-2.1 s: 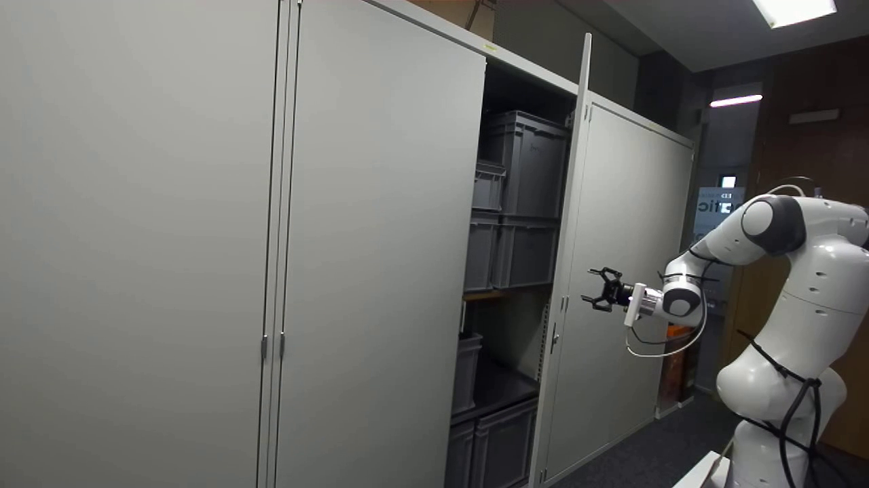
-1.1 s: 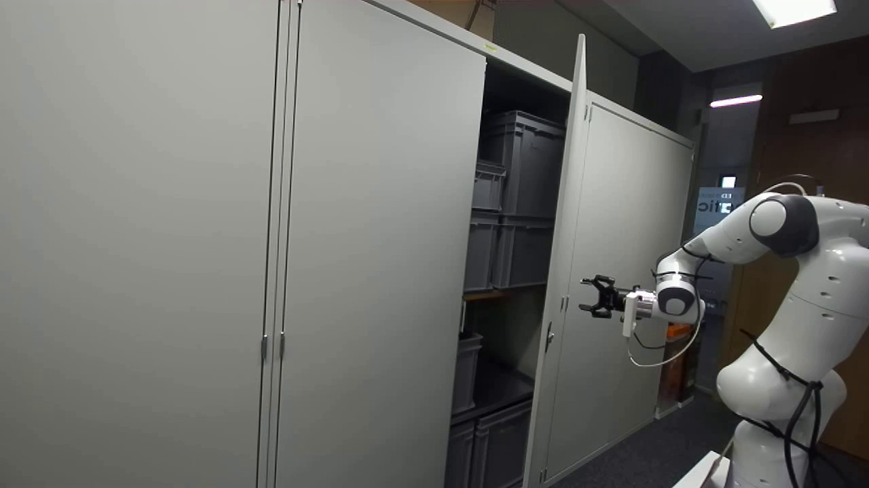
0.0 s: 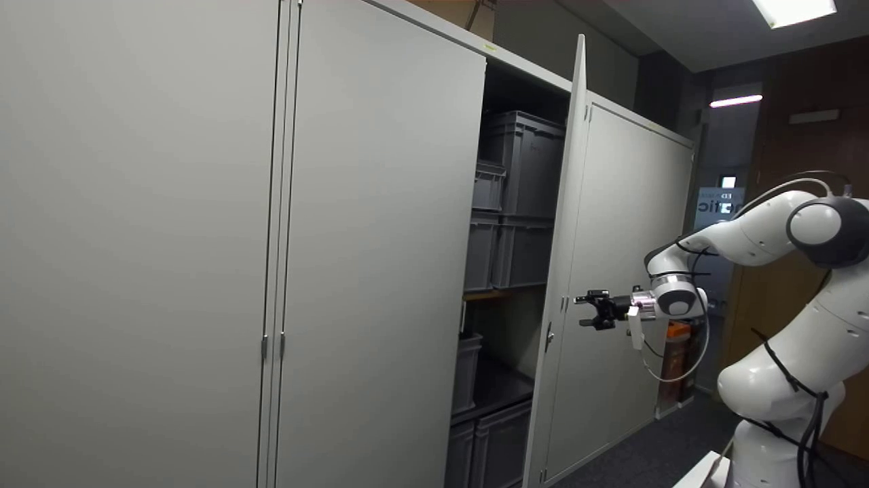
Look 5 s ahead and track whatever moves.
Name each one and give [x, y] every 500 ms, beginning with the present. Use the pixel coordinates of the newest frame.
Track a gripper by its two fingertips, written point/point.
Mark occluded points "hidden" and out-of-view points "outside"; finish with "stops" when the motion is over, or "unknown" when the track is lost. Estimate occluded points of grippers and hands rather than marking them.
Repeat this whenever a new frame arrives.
gripper: [580, 324]/[575, 304] [581, 327]/[575, 308] [576, 329]/[568, 311] [569, 330]/[561, 315] [562, 331]/[553, 317] [556, 335]/[546, 323] [553, 338]/[540, 328] [546, 334]/[532, 326] [540, 326]/[523, 321] [536, 317]/[516, 314] [528, 315]/[508, 313]

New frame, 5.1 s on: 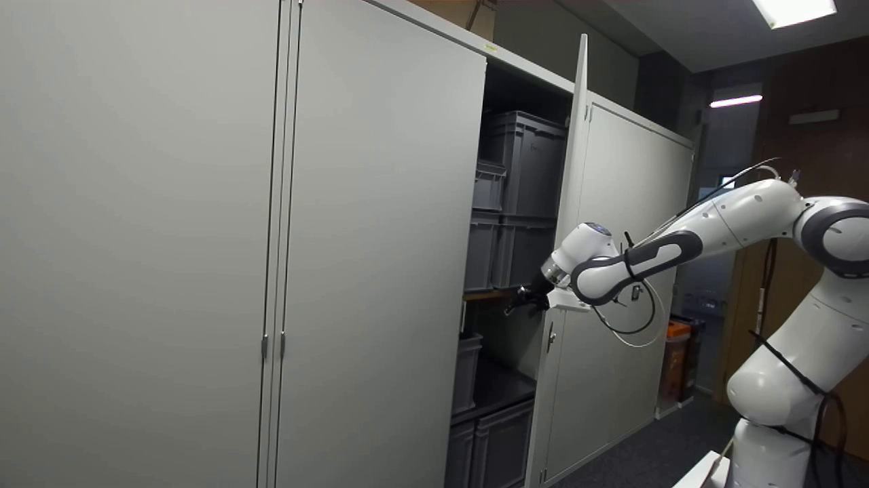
gripper: [528, 315]/[507, 312] [522, 312]/[500, 308] [514, 308]/[490, 303] [506, 305]/[482, 299] [500, 300]/[476, 291] [494, 298]/[470, 288] stops

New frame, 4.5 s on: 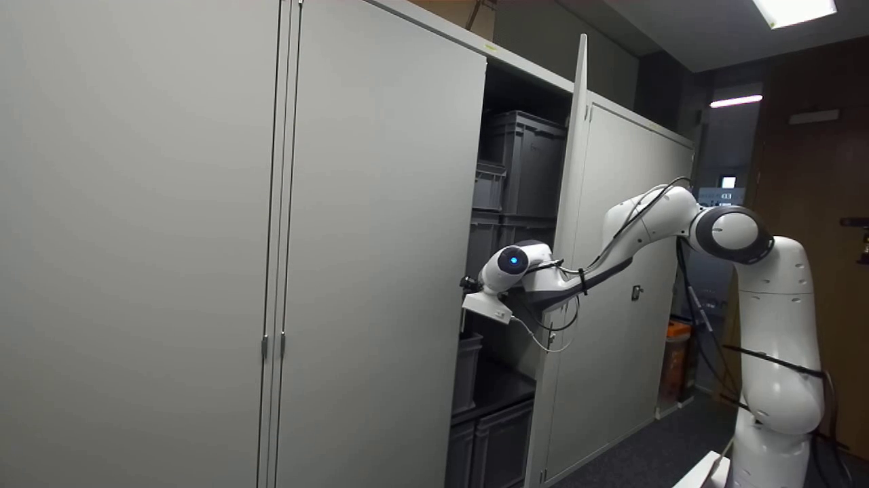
gripper: [490, 298]/[466, 289] [491, 300]/[467, 291] [493, 304]/[468, 295] [495, 306]/[471, 297] [500, 308]/[475, 299] [501, 311]/[476, 302] [501, 311]/[476, 302] [501, 312]/[477, 303] [508, 312]/[483, 303] [512, 312]/[488, 303] [519, 311]/[495, 302]

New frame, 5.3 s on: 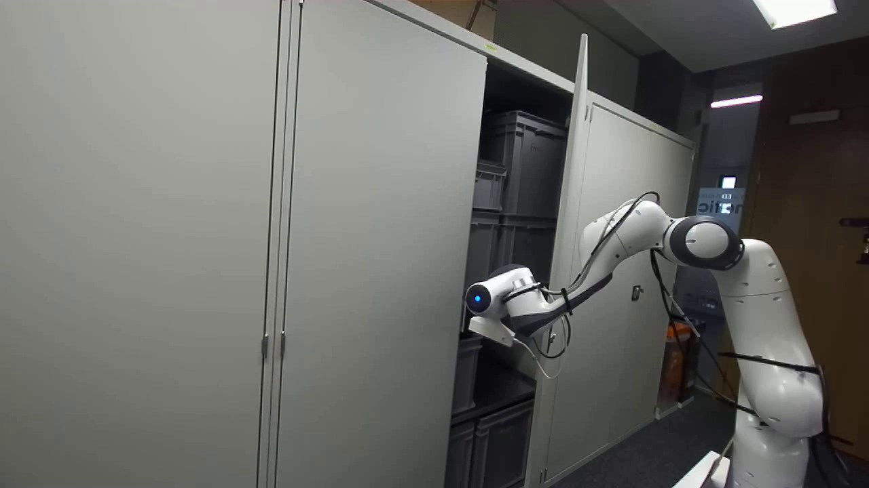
gripper: [522, 311]/[498, 302] [527, 310]/[503, 301] [533, 311]/[509, 302] [535, 310]/[512, 301] [540, 308]/[517, 299] [543, 309]/[520, 300] [547, 312]/[524, 303] [553, 314]/[530, 303] [560, 314]/[537, 303] [569, 317]/[546, 306] [583, 321]/[560, 310]

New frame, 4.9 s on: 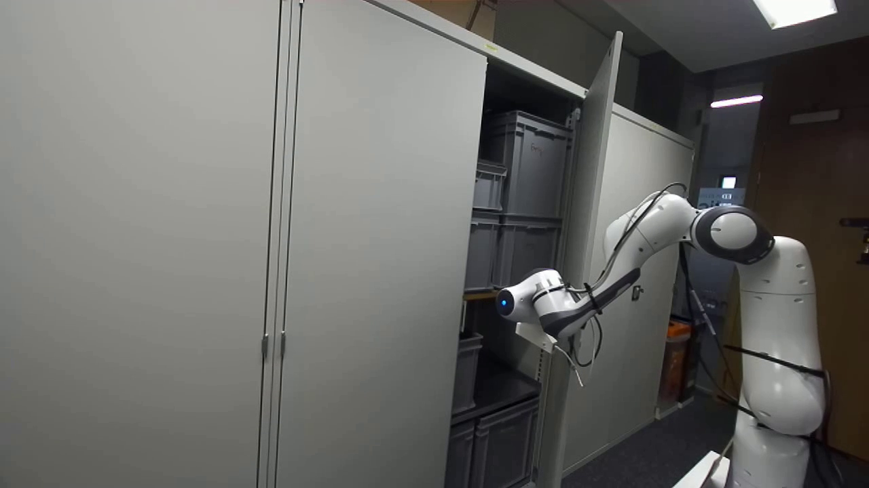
gripper: [580, 320]/[557, 310] [586, 321]/[563, 310] [589, 321]/[566, 310] [596, 321]/[574, 310] [595, 319]/[573, 308] [583, 315]/[560, 303] [571, 309]/[549, 298] [562, 303]/[553, 299] [561, 300]/[561, 300] [568, 300]/[568, 300] [573, 306]/[573, 306]

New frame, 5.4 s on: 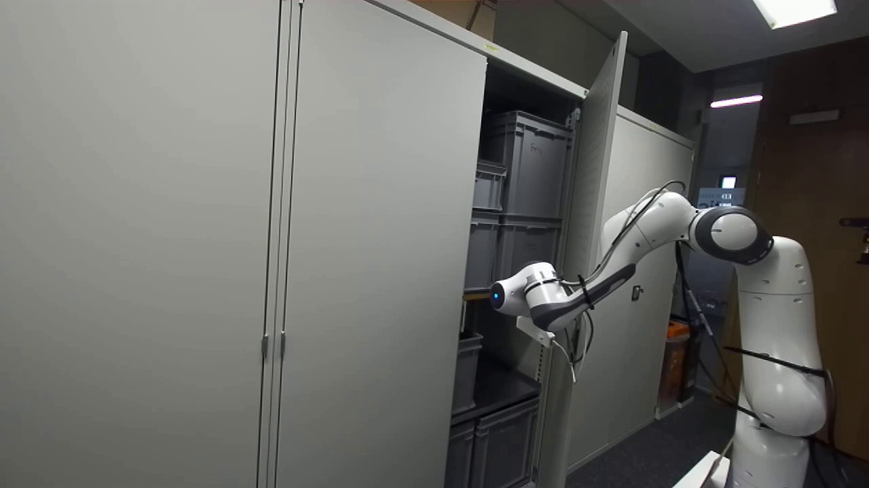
grey metal cabinet door: [577, 286] [578, 286] [581, 286] [583, 286] [586, 287] [589, 287] [592, 287] [595, 288] stops
gripper: [577, 310]/[577, 310] [582, 312]/[582, 312] [588, 313]/[588, 313] [592, 314]/[592, 314] [598, 315]/[598, 315] [606, 316]/[606, 316] [613, 315]/[613, 315] [619, 314]/[619, 314] [625, 314]/[625, 314] [630, 312]/[630, 312] [634, 310]/[634, 310]

